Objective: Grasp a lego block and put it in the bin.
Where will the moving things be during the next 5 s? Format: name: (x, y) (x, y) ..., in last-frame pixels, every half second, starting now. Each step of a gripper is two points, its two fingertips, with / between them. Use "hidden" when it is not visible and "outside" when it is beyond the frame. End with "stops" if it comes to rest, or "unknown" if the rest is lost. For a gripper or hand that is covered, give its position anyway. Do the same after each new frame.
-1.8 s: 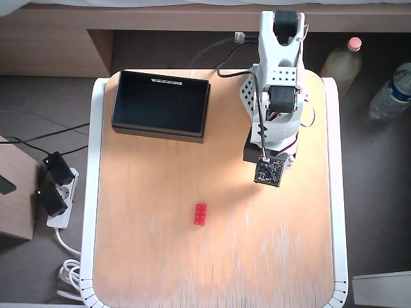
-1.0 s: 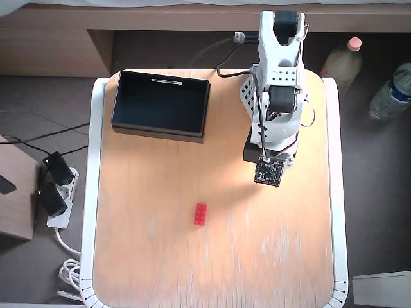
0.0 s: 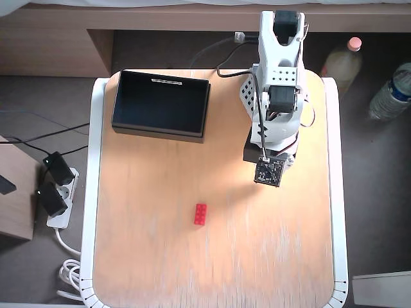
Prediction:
white robot gripper: (263, 177)/(269, 178) (263, 177)/(269, 178) (262, 180)/(269, 180) (263, 182)/(270, 182) (245, 190)/(256, 191) (226, 198)/(241, 200) (212, 204)/(229, 207) (203, 208)/(223, 211) (194, 212)/(217, 216) (192, 214)/(213, 219) (193, 214)/(208, 218)

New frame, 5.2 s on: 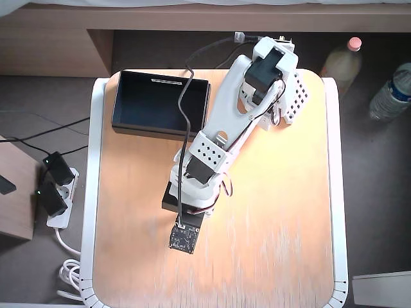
red lego block: hidden hidden hidden (168, 160) (165, 139) (160, 103) (159, 102) (162, 106) (167, 114) stops
white robot gripper: (193, 214)/(205, 216) (193, 213)/(205, 216) (187, 204)/(199, 209) (170, 169)/(180, 179) (163, 134)/(169, 146) (161, 98)/(163, 112) (159, 97)/(162, 111) (158, 97)/(161, 112) (155, 99)/(160, 116) (163, 128)/(169, 139) (199, 173)/(206, 177)

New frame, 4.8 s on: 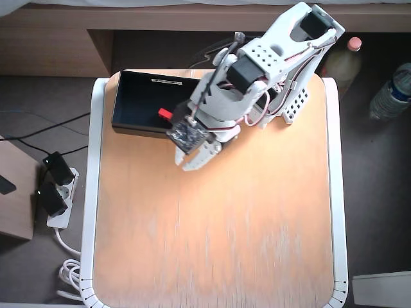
white robot gripper: (177, 164)/(184, 169) (231, 186)/(239, 187) (256, 194)/(263, 194) (258, 192)/(265, 191) (259, 184)/(265, 185) (259, 177)/(266, 178) stops

